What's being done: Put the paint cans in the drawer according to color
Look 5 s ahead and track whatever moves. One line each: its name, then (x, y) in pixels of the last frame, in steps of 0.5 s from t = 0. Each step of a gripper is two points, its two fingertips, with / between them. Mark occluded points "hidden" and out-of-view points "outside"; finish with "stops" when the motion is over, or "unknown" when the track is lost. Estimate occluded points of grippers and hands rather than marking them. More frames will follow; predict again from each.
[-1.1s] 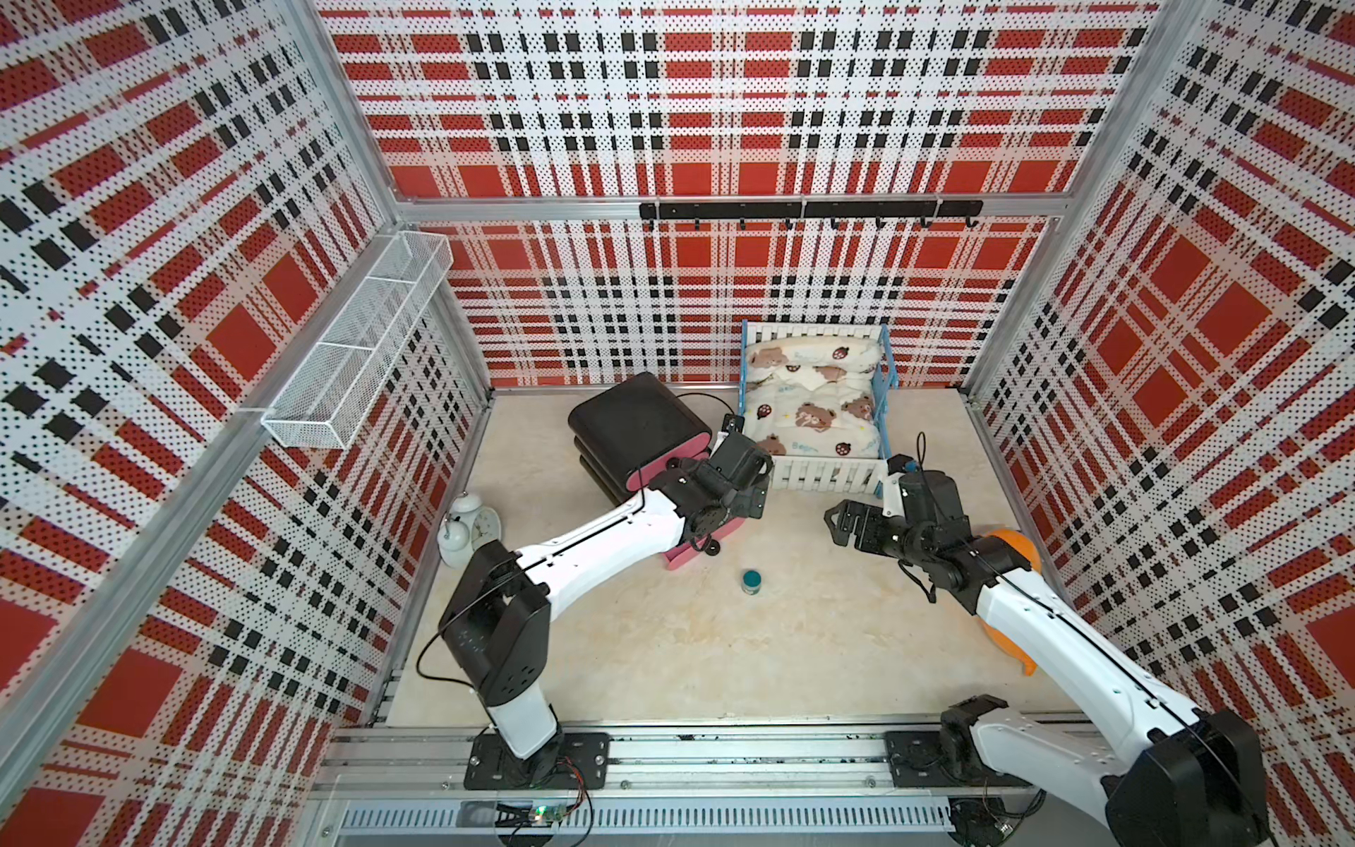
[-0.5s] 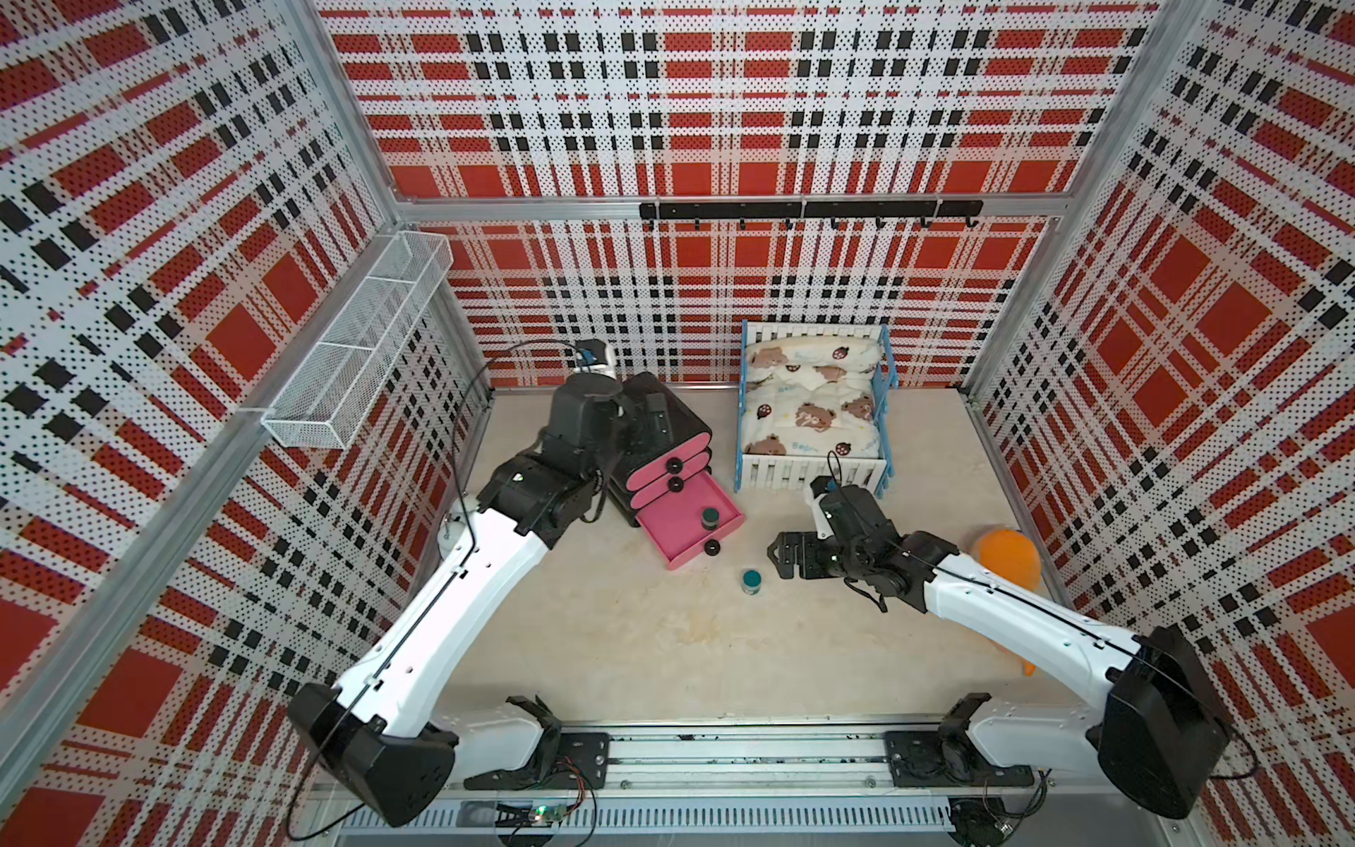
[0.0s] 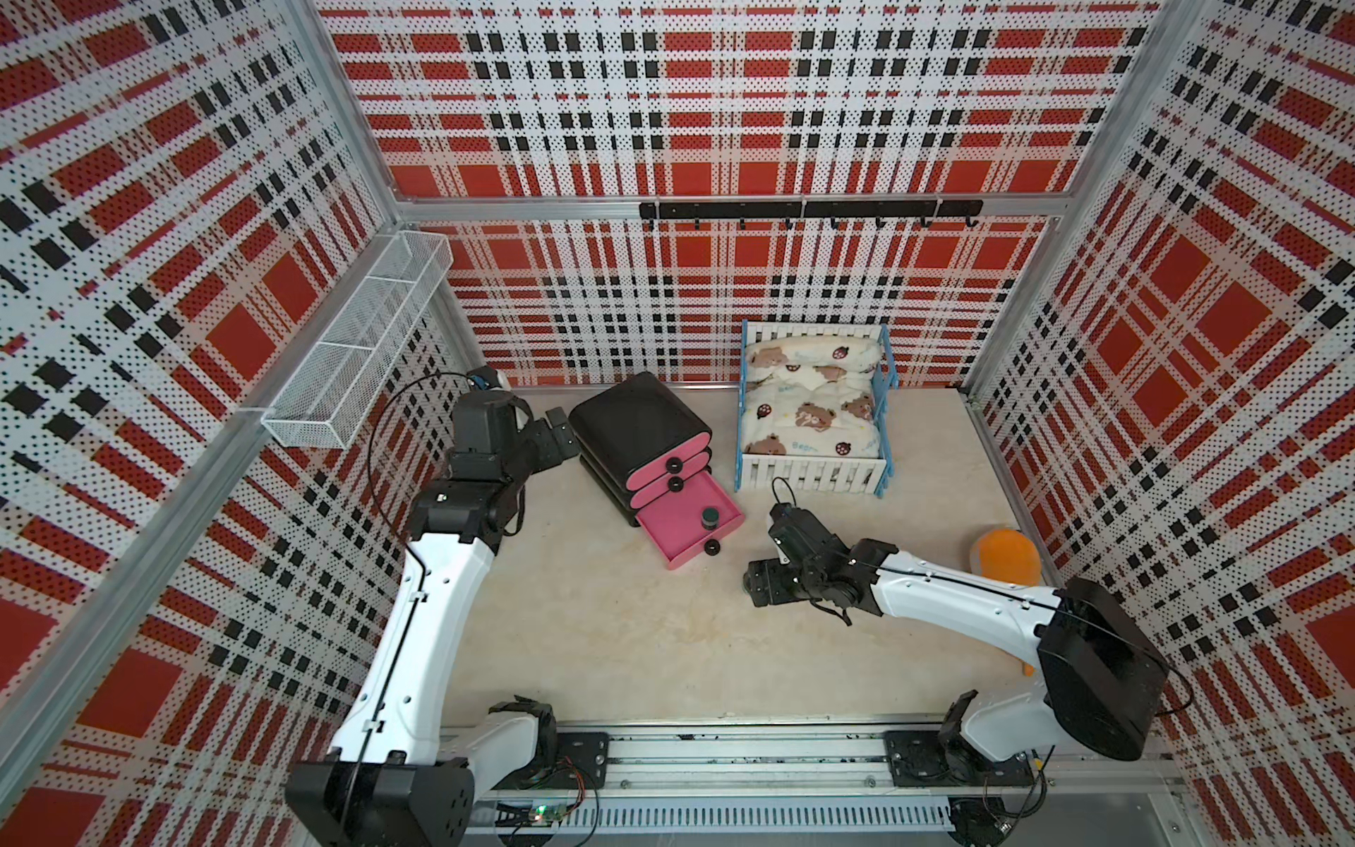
teal paint can: (749, 580) hidden hidden hidden hidden hidden hidden hidden (675, 527) stops
robot's left gripper: (508, 442)/(567, 421) (519, 446)/(577, 427) (521, 447)/(579, 429) (519, 446)/(577, 428) (518, 446)/(576, 428) (523, 445)/(580, 426) (523, 434)/(579, 415) (529, 402)/(581, 385) (546, 387)/(595, 375) (565, 390)/(611, 382) (578, 397)/(622, 393)
robot's right gripper: (747, 584)/(788, 578) (738, 584)/(773, 578) (741, 584)/(757, 579) (716, 537)/(733, 532) (684, 524)/(701, 519) (669, 520)/(685, 516) (659, 522)/(694, 512) (682, 527)/(729, 510) (705, 571)/(746, 551) (703, 578)/(739, 557) (704, 565)/(730, 550)

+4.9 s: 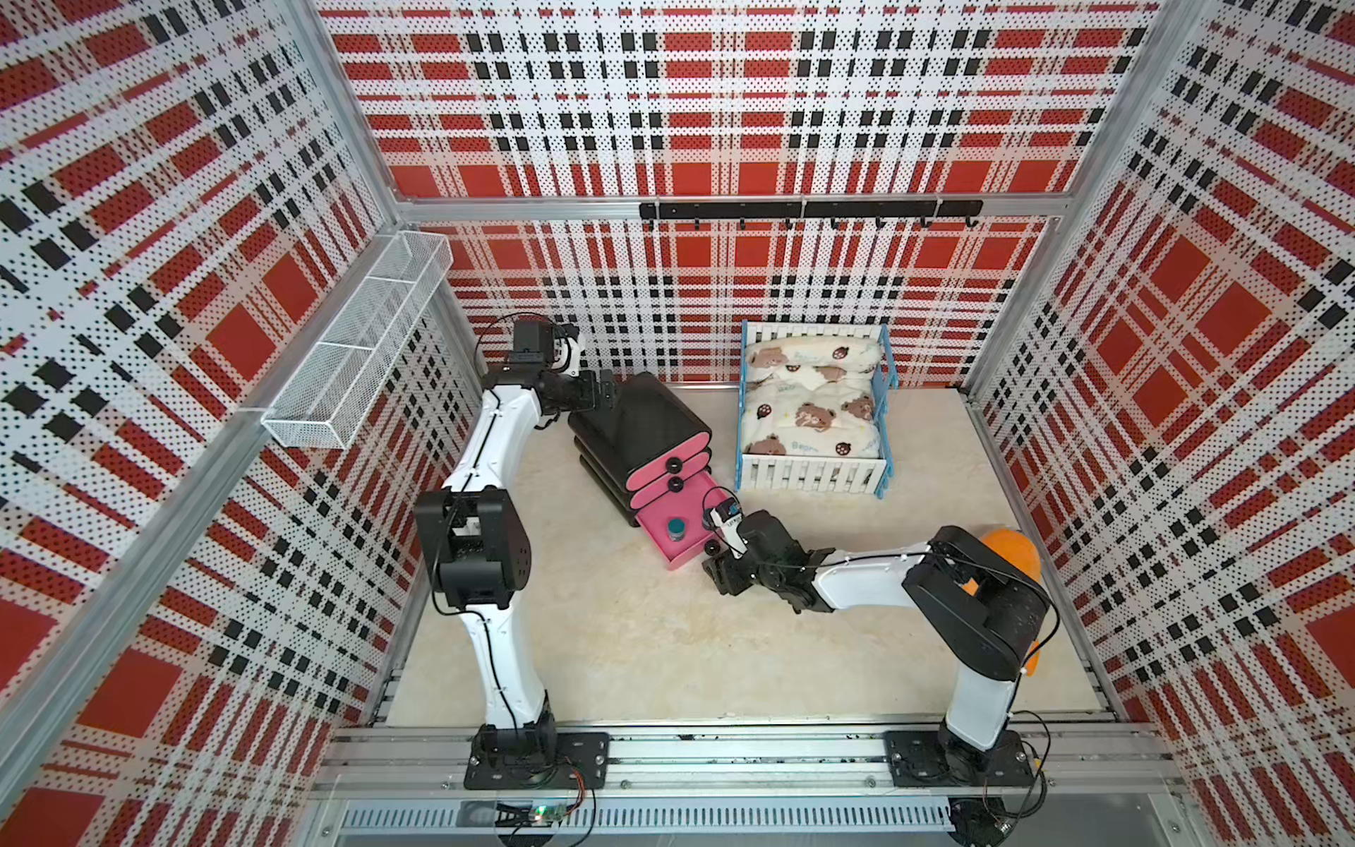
pink drawer with black knob: (690, 521) (688, 517) (680, 508) (667, 491) (661, 482) stops
robot's left gripper: (577, 397)/(621, 392) (583, 398)/(625, 394) (589, 399)/(629, 397) (596, 401)/(635, 400) (596, 399)/(635, 400) (593, 400)/(633, 400) (568, 395)/(613, 388) (502, 389)/(558, 370) (493, 499)/(543, 471) (491, 536)/(541, 510) (503, 510)/(555, 490)
robot's right gripper: (704, 567)/(731, 551) (702, 552)/(717, 542) (694, 541)/(707, 532) (677, 518)/(690, 511) (668, 510)/(682, 502) (664, 512)/(683, 504) (669, 517)/(702, 499) (696, 509)/(738, 485) (787, 495)/(842, 479) (909, 493)/(970, 507) (909, 495)/(969, 505)

